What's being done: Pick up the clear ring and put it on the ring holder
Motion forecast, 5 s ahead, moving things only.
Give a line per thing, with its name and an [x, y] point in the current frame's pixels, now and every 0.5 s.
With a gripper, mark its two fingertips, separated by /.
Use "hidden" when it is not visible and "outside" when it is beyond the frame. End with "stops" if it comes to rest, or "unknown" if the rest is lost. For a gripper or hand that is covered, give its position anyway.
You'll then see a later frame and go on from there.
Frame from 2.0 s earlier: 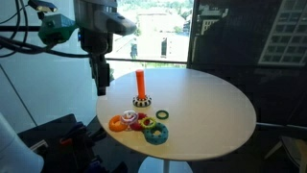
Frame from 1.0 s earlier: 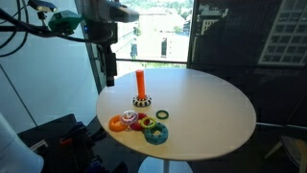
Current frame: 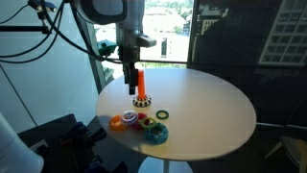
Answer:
gripper: [131, 95]/[127, 85] [132, 100]/[128, 90] [130, 105]/[127, 94] [132, 110]/[129, 99] [129, 115]/[127, 104] [132, 118]/[130, 107] [134, 119]/[131, 107] [134, 119]/[132, 107] [135, 119]/[133, 108] [133, 122]/[131, 110] [132, 122]/[130, 111]

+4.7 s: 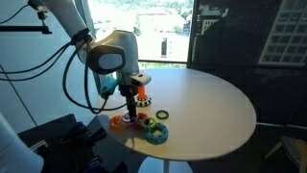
clear plastic ring: [129, 117] [129, 117] [129, 117] [129, 116] [129, 109] [130, 96] [133, 79] [135, 68] [137, 65] [139, 68] [139, 71]
gripper: [133, 122]/[130, 110] [132, 123]/[130, 111] [132, 123]/[129, 112] [132, 123]/[130, 112] [131, 117]/[129, 107] [135, 102]/[132, 93] [137, 82]/[134, 75] [139, 69]/[135, 64] [141, 67]/[137, 62] [143, 70]/[139, 65] [142, 73]/[139, 68]

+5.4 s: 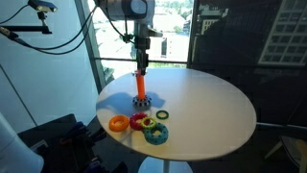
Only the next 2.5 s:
clear plastic ring: [139, 73] [140, 75] [141, 77] [141, 85] [141, 94] [141, 95]

